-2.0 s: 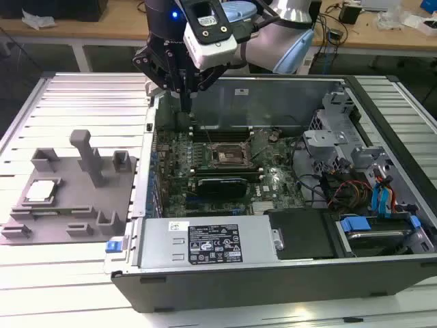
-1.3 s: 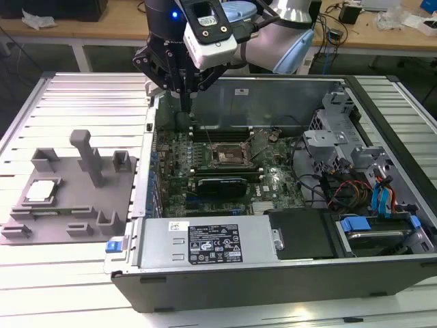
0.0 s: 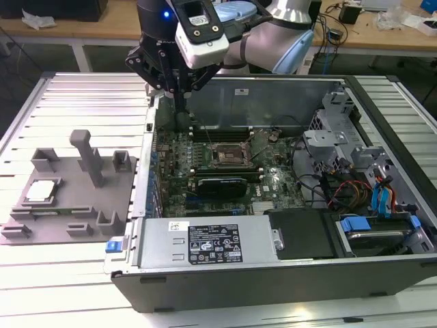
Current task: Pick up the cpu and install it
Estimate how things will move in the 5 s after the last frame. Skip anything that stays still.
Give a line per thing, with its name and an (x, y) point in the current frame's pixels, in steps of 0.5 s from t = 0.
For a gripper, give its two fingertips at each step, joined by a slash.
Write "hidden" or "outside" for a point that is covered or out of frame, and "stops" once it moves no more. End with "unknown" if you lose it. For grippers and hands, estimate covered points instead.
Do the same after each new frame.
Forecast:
gripper: (180, 110)/(179, 110) (173, 110)/(172, 110) (165, 110)/(165, 110) (158, 110)/(158, 110) (150, 110)/(150, 110) (142, 110)/(142, 110) (134, 110)/(133, 110) (126, 110)/(126, 110) (120, 110)/(120, 110) (113, 110)/(113, 110) (105, 110)/(105, 110)

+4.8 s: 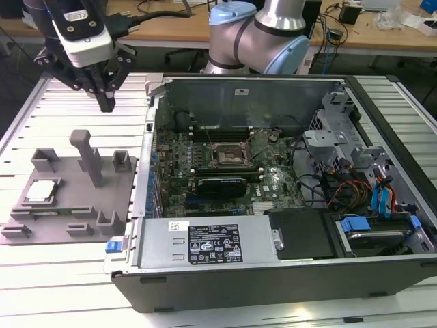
gripper: (109, 110)/(108, 110) (100, 110)/(99, 110) (86, 111)/(86, 111) (78, 111)/(77, 111) (72, 112)/(72, 112) (67, 112)/(66, 112) (59, 113)/(59, 113) (55, 115)/(54, 115) (52, 117)/(52, 117) (51, 120)/(50, 120) (50, 125)/(50, 125)

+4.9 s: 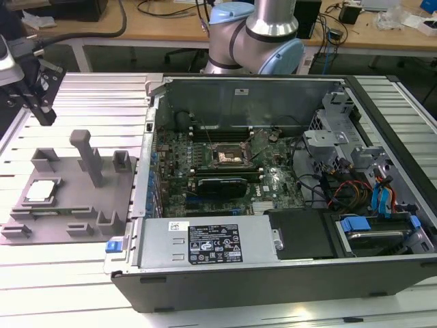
gripper: (50, 124)/(50, 124) (48, 129)/(48, 129) (43, 134)/(43, 134) (41, 138)/(41, 138) (36, 141)/(36, 141) (32, 141)/(32, 141) (33, 142)/(32, 142) (33, 142)/(32, 142) (33, 143)/(32, 143) (33, 144)/(32, 144) (31, 146)/(31, 146)

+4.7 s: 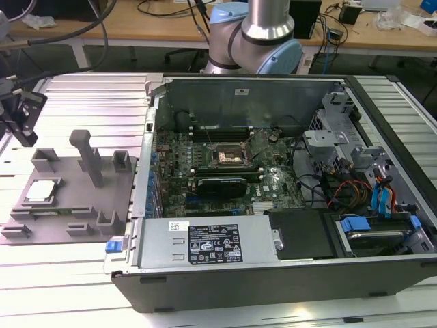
gripper: (32, 145)/(32, 145) (31, 147)/(30, 147) (31, 151)/(30, 151) (32, 154)/(32, 154) (33, 158)/(33, 158) (34, 161)/(34, 161) (34, 165)/(34, 165) (34, 171)/(34, 171) (34, 175)/(34, 175) (36, 181)/(36, 181) (36, 184)/(36, 184)

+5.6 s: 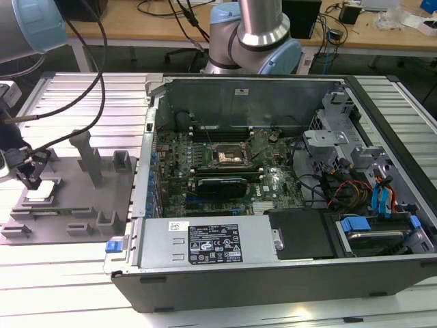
gripper: (37, 187)/(36, 187) (37, 188)/(37, 188) (38, 189)/(37, 189) (39, 188)/(38, 188) (39, 189)/(39, 189) (42, 189)/(36, 189) (46, 189)/(31, 189) (52, 188)/(23, 188) (55, 188)/(23, 188) (56, 190)/(25, 191) (58, 191)/(26, 191)

